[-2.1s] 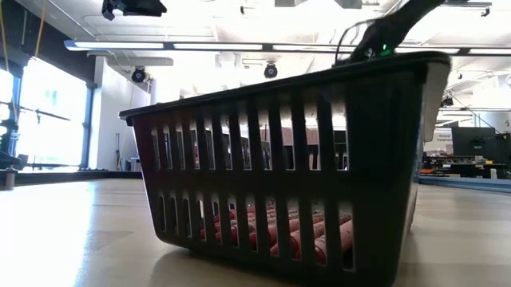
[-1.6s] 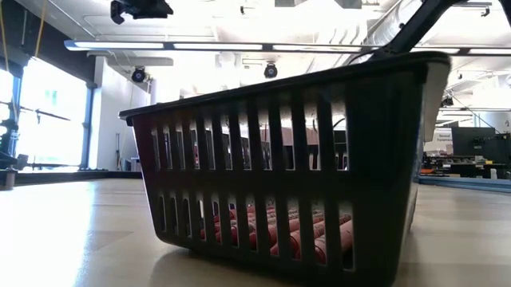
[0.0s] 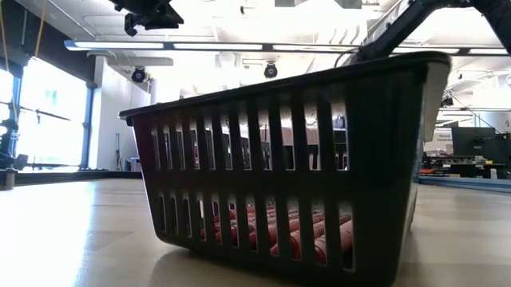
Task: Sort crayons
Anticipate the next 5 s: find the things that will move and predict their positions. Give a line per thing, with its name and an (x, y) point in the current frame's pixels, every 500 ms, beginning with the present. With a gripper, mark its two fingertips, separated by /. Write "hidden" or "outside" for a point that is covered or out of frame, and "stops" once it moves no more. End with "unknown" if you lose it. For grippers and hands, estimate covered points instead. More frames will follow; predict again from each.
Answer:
red crayon: hidden hidden hidden (339, 13) (298, 147) (281, 210) (281, 214) stops
left gripper: (184, 22)/(178, 27) (184, 9)/(180, 15) (186, 6)/(183, 3) (187, 13)/(188, 3) (196, 4)/(197, 1) (200, 0)/(200, 0) (193, 1)/(193, 0) (184, 10)/(184, 4) (178, 23)/(182, 15) (177, 20)/(181, 13) (177, 18)/(181, 11)
right gripper: (361, 168)/(366, 168) (329, 126)/(334, 126) (338, 95)/(345, 95) (343, 33)/(353, 26) (321, 144)/(332, 143) (329, 148)/(345, 149) (341, 135)/(359, 135) (344, 160)/(362, 160) (354, 171)/(370, 171) (371, 179)/(385, 179) (384, 183)/(393, 183)

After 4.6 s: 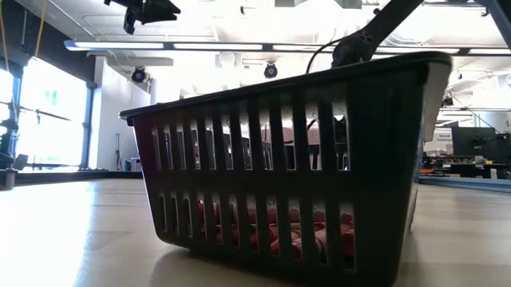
red crayon: (281, 214) (281, 214) (281, 214) (281, 214) (281, 214) (274, 213) (266, 211) (257, 210) stops
yellowish crayon: hidden hidden (407, 188) (327, 77) (242, 42) hidden hidden hidden hidden hidden hidden
left gripper: (177, 18)/(181, 12) (177, 18)/(181, 11) (177, 17)/(181, 10) (178, 18)/(182, 11) (182, 25)/(186, 18) (152, 43)/(160, 38) (115, 64)/(127, 61) (77, 85)/(93, 84) outside outside outside
right gripper: (375, 180)/(388, 180) (386, 184)/(394, 184) (395, 187)/(400, 187) (322, 81)/(325, 85) (238, 39)/(241, 45) outside outside outside outside outside (351, 116)/(366, 116)

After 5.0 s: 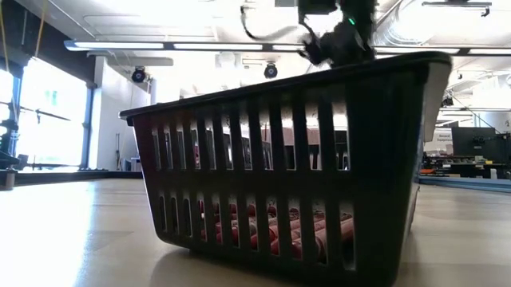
yellow crayon: hidden hidden hidden hidden hidden hidden (378, 165) (235, 99) (101, 157) (52, 186) (88, 183)
left gripper: outside outside outside outside outside outside outside outside outside (108, 60)/(117, 59) (92, 75)/(102, 77)
right gripper: (351, 116)/(366, 116) (368, 140)/(382, 140) (385, 163)/(399, 163) (396, 179)/(410, 179) (398, 186)/(410, 186) (401, 186)/(406, 186) (372, 164)/(376, 165) (258, 83)/(263, 87) outside outside outside

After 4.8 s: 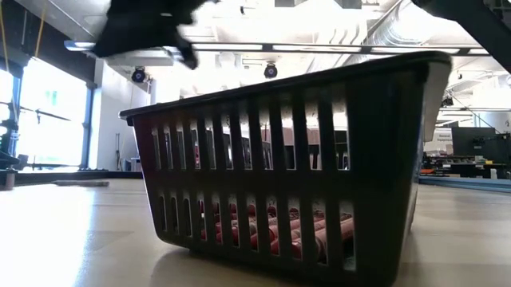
yellow crayon: (81, 183) (98, 181) (115, 179) (119, 179) stops
left gripper: (88, 54)/(99, 57) (98, 106)/(106, 106) (109, 158)/(113, 156) (114, 161)/(119, 159) (119, 163)/(125, 161) (118, 165)/(124, 162) (118, 167)/(123, 162) (117, 168)/(121, 163) (119, 171)/(123, 168) (120, 174)/(125, 173) (121, 177)/(126, 179)
right gripper: outside outside (270, 132)/(283, 132) (272, 132)/(285, 132) (274, 132)/(287, 132) (276, 132)/(289, 132) stops

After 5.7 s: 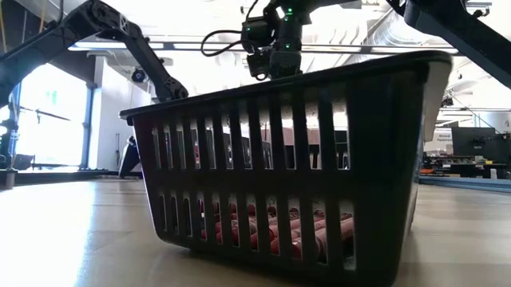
yellow crayon: (117, 177) (124, 173) (137, 154) (153, 95) hidden hidden hidden hidden (174, 2) hidden hidden
left gripper: (118, 176)/(122, 178) (123, 175)/(127, 176) (141, 154)/(146, 155) (158, 91)/(164, 90) outside outside outside outside (127, 56)/(137, 56) (127, 48)/(136, 47) (124, 39)/(132, 37)
right gripper: (278, 134)/(291, 134) (278, 134)/(291, 134) (278, 134)/(291, 134) (279, 134)/(292, 134) (278, 134)/(291, 134) (276, 134)/(290, 134) (273, 137)/(287, 137) (262, 150)/(276, 150) (251, 162)/(265, 162) (246, 169)/(259, 169) (243, 173)/(256, 173)

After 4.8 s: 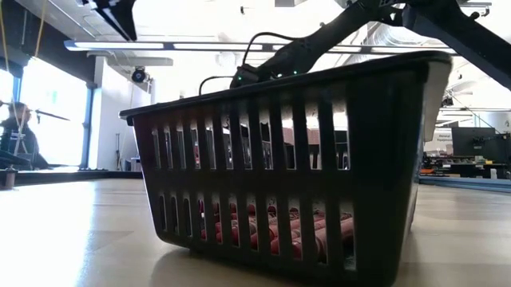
left gripper: (128, 41)/(136, 41) (117, 34)/(125, 33) (107, 27)/(115, 25) (104, 25)/(111, 22) (103, 24)/(110, 22) (104, 24)/(112, 21) (108, 24)/(116, 20) (134, 27)/(142, 21) (167, 31)/(174, 23) (193, 36)/(200, 27) (195, 49)/(204, 41)
right gripper: (244, 172)/(257, 172) (242, 174)/(255, 174) (241, 176)/(253, 176) (245, 177)/(253, 177) (254, 176)/(259, 176) (263, 149)/(269, 149) (279, 85)/(286, 85) (306, 107)/(314, 107) (336, 152)/(344, 152) (359, 188)/(370, 188) (357, 193)/(381, 193)

